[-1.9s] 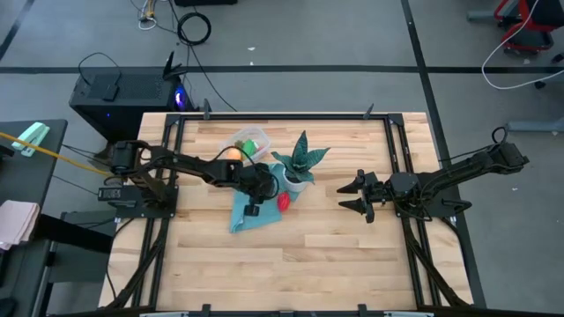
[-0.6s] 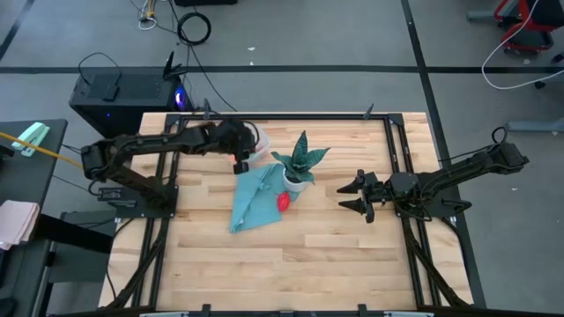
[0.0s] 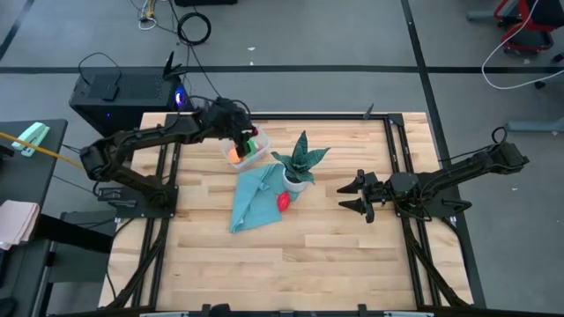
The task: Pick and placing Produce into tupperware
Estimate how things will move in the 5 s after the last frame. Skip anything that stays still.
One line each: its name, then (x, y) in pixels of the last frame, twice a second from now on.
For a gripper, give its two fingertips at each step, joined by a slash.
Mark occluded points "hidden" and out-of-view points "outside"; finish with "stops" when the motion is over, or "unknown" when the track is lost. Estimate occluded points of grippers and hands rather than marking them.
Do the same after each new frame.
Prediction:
small dark red cherry: (255, 132) (256, 142) stops
robot's left gripper: (256, 129)/(257, 134) (257, 139)/(258, 144) (256, 138)/(258, 145) (255, 129)/(259, 139) (260, 150)/(260, 160) (270, 196)/(270, 207) (276, 198)/(276, 211) (278, 199)/(279, 210) (278, 194)/(283, 209) (277, 193)/(287, 207) (283, 196)/(292, 210)

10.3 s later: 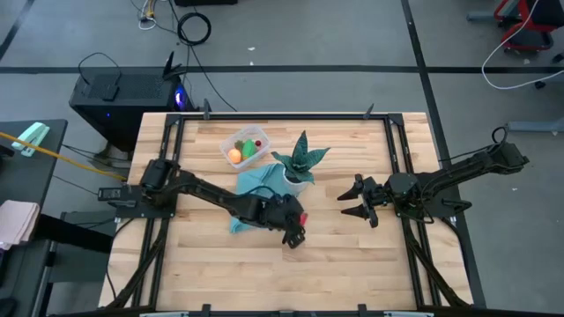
red toy strawberry: (301, 219) (319, 223) (310, 165) (303, 119) hidden hidden hidden hidden hidden hidden hidden
robot's left gripper: (296, 214)/(303, 226) (316, 214)/(320, 229) (320, 168)/(325, 184) (285, 102)/(295, 115) (255, 95)/(265, 106) (258, 98)/(269, 107) (250, 109)/(260, 119) (244, 122)/(251, 132) (243, 131)/(251, 140) (249, 135)/(258, 143) (249, 137)/(257, 145)

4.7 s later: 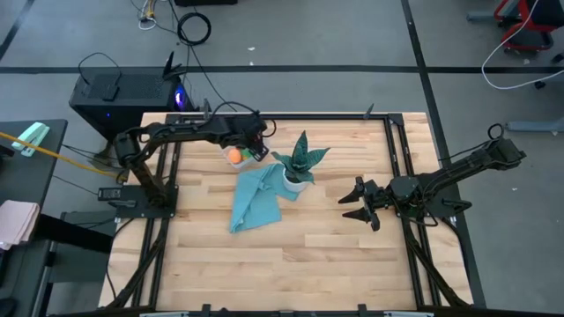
robot's left gripper: (250, 137)/(258, 144) (248, 138)/(256, 145) (248, 138)/(257, 146) (246, 137)/(257, 148) (247, 130)/(258, 140) (258, 111)/(269, 123) (283, 135)/(290, 154) (262, 145)/(266, 160) (223, 148)/(225, 160) (208, 151)/(209, 162) (211, 158)/(212, 169)

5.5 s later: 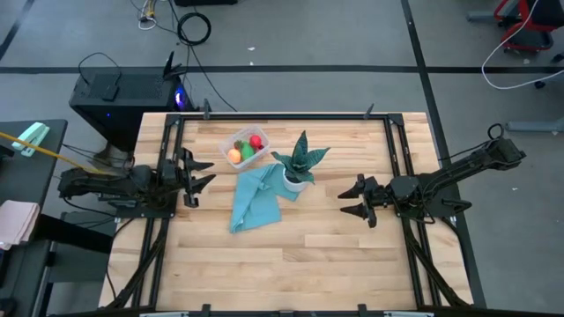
robot's left gripper: (213, 164)/(215, 174) (214, 165)/(216, 175) (219, 174)/(219, 181) (220, 175)/(220, 178) (220, 175)/(220, 177) (220, 176)/(220, 178) (220, 176)/(220, 178) (221, 178)/(221, 179) (221, 182)/(220, 183) stops
robot's right gripper: (340, 210)/(338, 198) (339, 206)/(338, 195) (339, 204)/(338, 193) (340, 206)/(338, 194) (341, 195)/(339, 182) (352, 191)/(347, 178) (358, 191)/(354, 177) (355, 194)/(351, 183) (351, 182)/(350, 181) stops

